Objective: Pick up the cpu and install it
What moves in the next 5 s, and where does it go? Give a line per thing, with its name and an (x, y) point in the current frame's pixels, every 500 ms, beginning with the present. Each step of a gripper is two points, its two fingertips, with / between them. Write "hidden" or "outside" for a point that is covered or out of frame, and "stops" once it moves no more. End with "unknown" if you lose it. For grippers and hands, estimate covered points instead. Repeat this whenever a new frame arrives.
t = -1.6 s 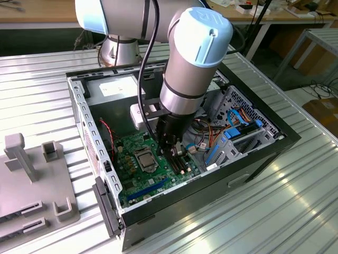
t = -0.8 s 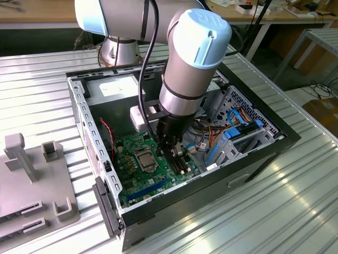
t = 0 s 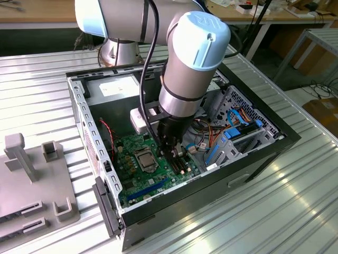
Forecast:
gripper: (160, 155)/(160, 155) (160, 155)/(160, 155) (160, 156)/(160, 156) (160, 157)/(160, 157) (160, 158)/(160, 158) (160, 158)/(160, 158) (160, 159)/(160, 159) (160, 160)/(160, 160) stops

